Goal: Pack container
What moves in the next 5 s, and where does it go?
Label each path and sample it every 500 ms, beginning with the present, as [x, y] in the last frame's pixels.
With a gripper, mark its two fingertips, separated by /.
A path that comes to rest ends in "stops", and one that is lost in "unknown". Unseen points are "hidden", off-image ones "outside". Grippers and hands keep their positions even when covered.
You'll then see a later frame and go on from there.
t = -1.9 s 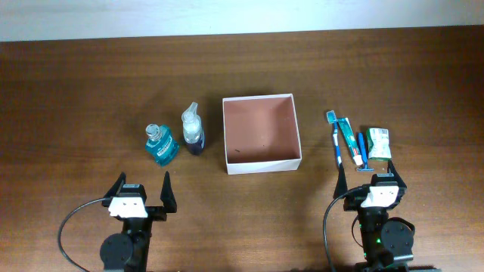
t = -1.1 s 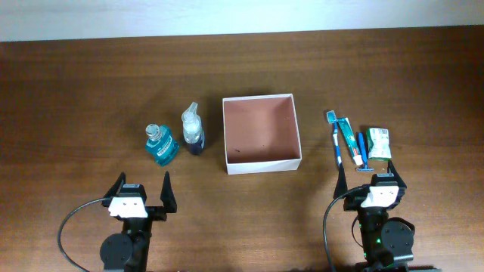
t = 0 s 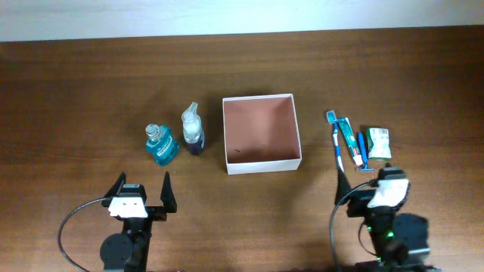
robot's right gripper: [341, 168]/[382, 165] [348, 144]/[392, 142] [332, 147]/[370, 144] [332, 151]/[347, 150] [326, 145]/[340, 144] [330, 146]/[344, 145] [329, 143]/[341, 143] [329, 145]/[337, 145] [331, 144]/[335, 144] [332, 145]/[334, 145] [335, 148]/[335, 148]

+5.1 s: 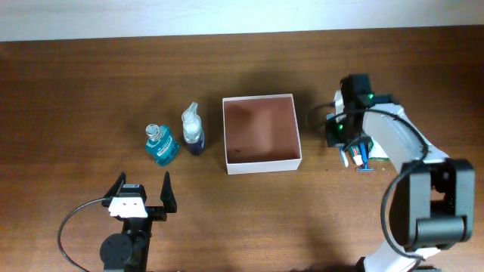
blue and white toothbrush: [337, 139] [326, 115] [298, 111] [284, 118] [274, 124] [271, 130] stops
robot's right gripper: [336, 140]/[336, 140] [328, 108]/[328, 108] [294, 110]/[294, 110] [280, 120]/[280, 120] [271, 127]/[272, 127] [268, 127]/[268, 127] [269, 129]/[270, 129] [310, 110]/[322, 109] [346, 122]/[367, 123] [344, 141]/[359, 141] [339, 148]/[353, 148]

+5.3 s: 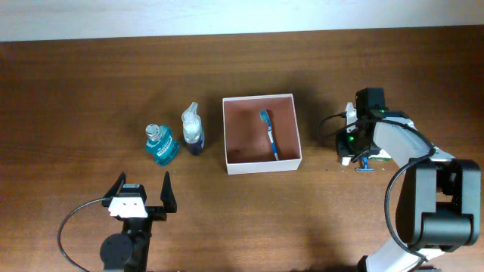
small toothpaste tube: [346, 141] [344, 138] [337, 118] [302, 117] [279, 121] [279, 131] [283, 135] stops
robot's right gripper: [341, 150]/[349, 150] [345, 151]/[345, 151] [335, 127]/[335, 127] [295, 120]/[296, 120] [277, 132]/[277, 132] [272, 136]/[278, 135] [279, 133]/[288, 132] [356, 123]/[370, 125] [362, 139]/[377, 141] [356, 148]/[367, 149] [351, 158]/[360, 158]

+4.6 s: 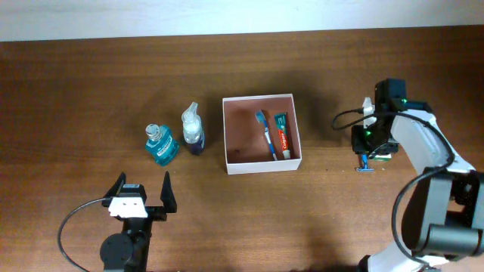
blue disposable razor: [363, 153] [361, 153] [358, 154] [336, 131] [301, 118] [283, 119] [277, 129] [271, 141] stops
robot's right gripper: [355, 150]/[366, 150] [351, 158]/[360, 159] [355, 159]/[355, 159] [336, 138]/[336, 138] [302, 122]/[302, 122] [278, 126]/[279, 126] [275, 134]/[276, 134] [269, 136]/[279, 135] [303, 120]/[313, 120] [388, 131]/[408, 139] [377, 144]/[412, 159]

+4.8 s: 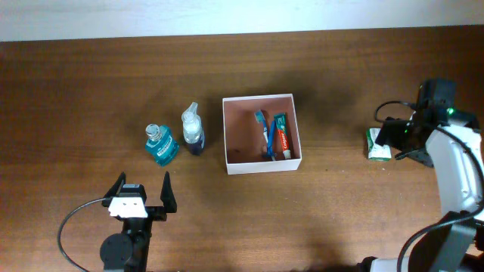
robot's right gripper: [382, 141]/[417, 155] [367, 151]/[401, 161] [365, 148]/[397, 156] [362, 149]/[388, 154] [371, 147]/[378, 149] [374, 148]/[380, 150] [370, 140]/[386, 144] [367, 138]/[391, 143] [366, 142]/[385, 146] [374, 140]/[379, 141] [375, 142]/[378, 142]

